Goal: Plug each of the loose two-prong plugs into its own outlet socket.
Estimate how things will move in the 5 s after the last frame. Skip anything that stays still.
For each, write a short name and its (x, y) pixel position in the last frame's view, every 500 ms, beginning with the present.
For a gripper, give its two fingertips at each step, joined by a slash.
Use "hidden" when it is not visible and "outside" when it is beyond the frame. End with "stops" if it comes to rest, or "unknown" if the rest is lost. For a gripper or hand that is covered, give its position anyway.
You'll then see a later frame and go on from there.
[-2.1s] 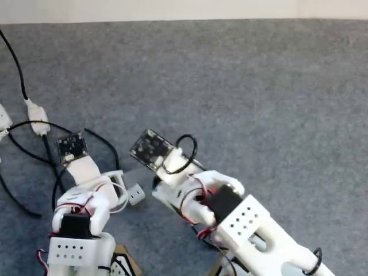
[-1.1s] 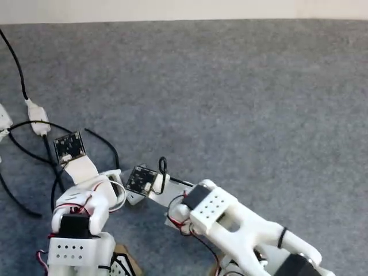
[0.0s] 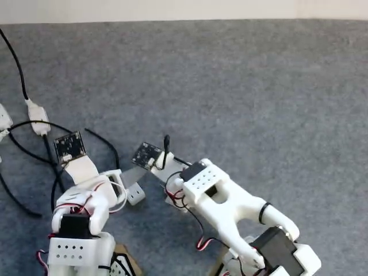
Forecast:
left gripper: (95, 185)/(147, 167) (88, 182)/(138, 159) (87, 182)/(137, 159) (87, 182)/(137, 159) (89, 183)/(139, 161) (74, 174)/(117, 161) (35, 127)/(70, 118) outside outside outside outside
right gripper: (178, 206)/(183, 200) (163, 198)/(168, 192) (152, 196)/(157, 190) (144, 192)/(149, 185) (142, 189)/(147, 183) (144, 189)/(149, 182) (141, 185)/(147, 179) (137, 184)/(142, 178) (134, 186)/(139, 179) (133, 188)/(138, 181) (132, 189)/(137, 183)

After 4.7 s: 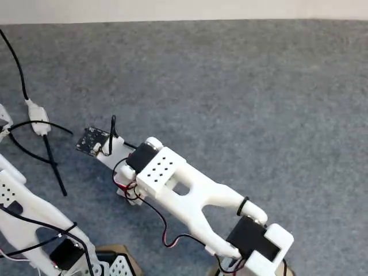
white outlet socket with short black cord: (130, 187) (130, 187) (130, 187) (130, 187) (130, 187) (130, 187) (130, 187) (130, 187) (122, 191) (109, 152) (109, 128)
black two-prong plug with short cord: hidden hidden (155, 194) (153, 197) (151, 200) (151, 200) (151, 200) (151, 200) (122, 211) (102, 182) (103, 156)
left gripper: outside outside outside outside outside (61, 134)/(68, 127) (128, 168)/(129, 163) (137, 177)/(140, 171) (120, 181)/(131, 185) (108, 146)/(117, 147) (108, 125)/(117, 126)
right gripper: (132, 189)/(137, 182) (132, 189)/(137, 183) (132, 190)/(137, 184) (128, 190)/(135, 181) (149, 158)/(162, 148) (206, 122)/(223, 116) (237, 158)/(252, 154) (240, 187)/(253, 184) (241, 189)/(253, 186) stops

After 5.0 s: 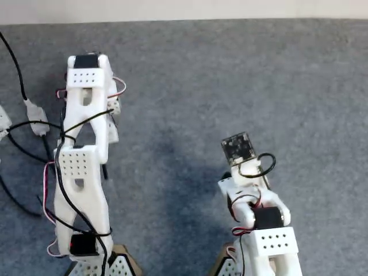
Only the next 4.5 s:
black two-prong plug with short cord: (103, 156) (99, 135) stops
left gripper: (108, 125)/(117, 126) (106, 108)/(124, 101) (60, 64)/(75, 59) (69, 116)/(80, 111) (77, 167)/(86, 164) (82, 191)/(90, 188) (85, 195)/(93, 193) stops
right gripper: (239, 190)/(251, 187) (239, 190)/(251, 187) (240, 189)/(252, 187) (241, 194)/(252, 192) (242, 199)/(252, 197) (258, 204)/(267, 203) (279, 207)/(287, 209) stops

